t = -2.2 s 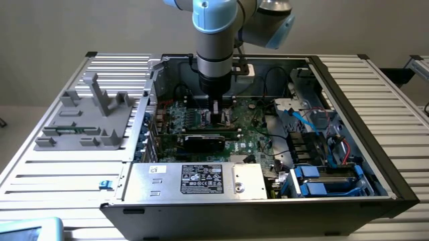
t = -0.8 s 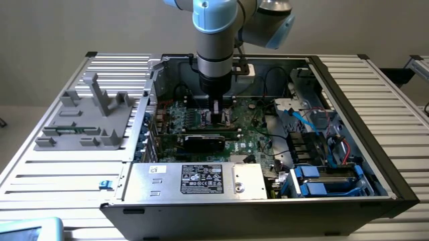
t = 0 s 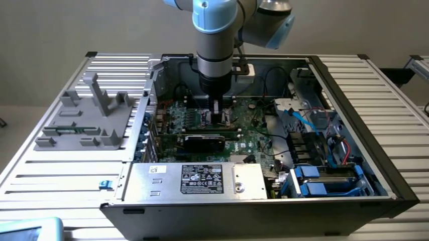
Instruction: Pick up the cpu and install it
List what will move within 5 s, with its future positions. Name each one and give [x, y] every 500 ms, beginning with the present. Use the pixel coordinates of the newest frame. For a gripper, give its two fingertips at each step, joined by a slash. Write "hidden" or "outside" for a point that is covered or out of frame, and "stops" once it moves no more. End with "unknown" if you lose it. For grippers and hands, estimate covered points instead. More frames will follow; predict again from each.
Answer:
gripper: [216, 124]/[215, 112] [216, 124]/[215, 112] [216, 124]/[215, 112] [216, 124]/[215, 112] [216, 124]/[215, 112] [216, 125]/[215, 110] [216, 125]/[215, 110] [216, 122]/[215, 107] [217, 117]/[216, 103] [218, 113]/[217, 98] [220, 110]/[219, 95]

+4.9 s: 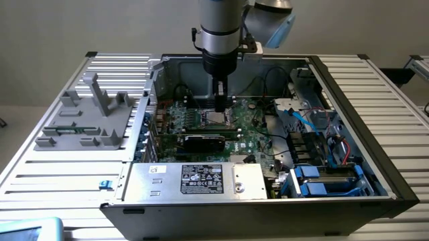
gripper: [220, 111]/[219, 96] [221, 107]/[220, 92] [222, 103]/[221, 88] [223, 103]/[222, 87] [223, 102]/[222, 87] [223, 102]/[222, 87] [223, 101]/[222, 89] [222, 99]/[222, 93] [222, 96]/[222, 95] [225, 96]/[225, 95] [231, 96]/[231, 96]

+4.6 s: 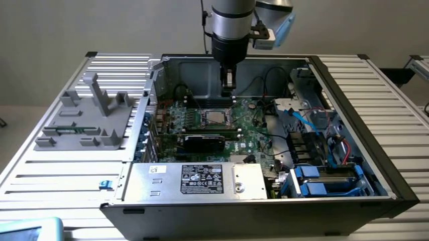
gripper: [226, 96]/[226, 95] [233, 96]/[233, 96] [239, 97]/[239, 96] [242, 98]/[242, 98] [250, 99]/[249, 98] [255, 100]/[255, 100] [256, 102]/[256, 102] [256, 104]/[256, 104] [255, 106]/[255, 106] [252, 107]/[252, 107] [245, 107]/[245, 107]

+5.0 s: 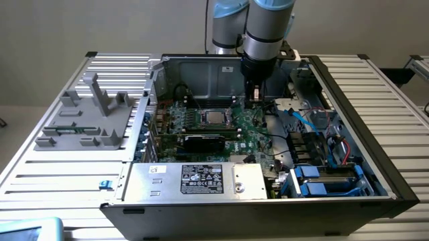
metal CPU socket load plate: [232, 112] [229, 111] [224, 112] [217, 117] stops
gripper: [245, 107]/[245, 107] [238, 107]/[238, 107] [230, 107]/[230, 107] [226, 107]/[226, 107] [225, 107]/[225, 107] [221, 107]/[221, 107] [215, 108]/[215, 107] [211, 110]/[211, 109] [209, 112]/[209, 112] [207, 114]/[207, 114] [206, 114]/[206, 114]

